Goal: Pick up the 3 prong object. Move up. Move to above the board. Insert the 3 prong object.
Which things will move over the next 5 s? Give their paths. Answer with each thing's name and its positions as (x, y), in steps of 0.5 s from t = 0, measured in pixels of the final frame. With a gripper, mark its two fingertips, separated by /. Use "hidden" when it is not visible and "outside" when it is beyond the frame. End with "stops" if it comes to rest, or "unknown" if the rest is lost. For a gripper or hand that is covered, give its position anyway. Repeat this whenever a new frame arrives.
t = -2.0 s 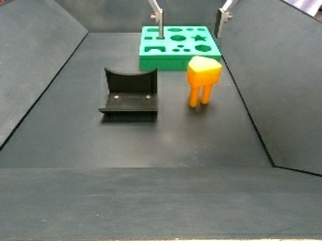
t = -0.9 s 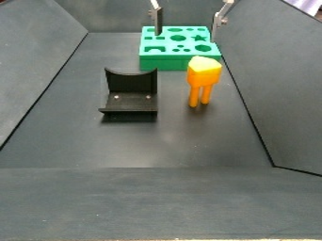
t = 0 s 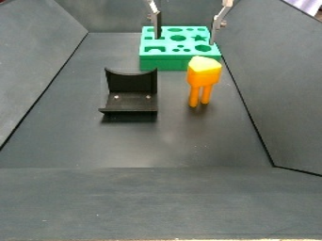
orange three-prong object: (203, 79) (203, 79) (203, 79) (203, 79) (203, 79) (203, 79) (202, 78) (205, 69) (212, 54) (219, 38) (230, 13)
gripper: (161, 38)/(207, 43) (162, 51)/(207, 50) (174, 59)/(212, 52) (186, 70)/(220, 60) (187, 82)/(219, 73) (195, 81)/(210, 77) (194, 79)/(208, 75) (192, 79)/(207, 75) (196, 59)/(211, 56) (206, 42)/(223, 40) (222, 7)/(241, 6)

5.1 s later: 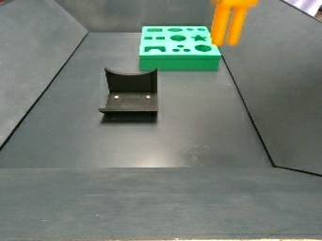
orange three-prong object: (232, 7) (237, 1) hidden hidden hidden hidden hidden hidden hidden hidden (175, 1)

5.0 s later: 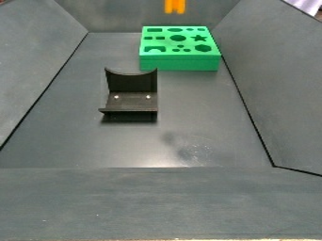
orange three-prong object: (175, 1) (172, 3) (172, 14) (173, 22) (180, 21) (184, 23) (188, 26) (187, 26) (185, 27) (184, 31) (183, 34)
gripper: outside outside (164, 10)/(177, 9) (165, 20)/(178, 19) (173, 19)/(186, 19) (176, 21)/(190, 21) (180, 24)/(194, 24) (179, 26)/(193, 26) (178, 26)/(191, 26) (176, 29)/(189, 29) (176, 37)/(189, 37)

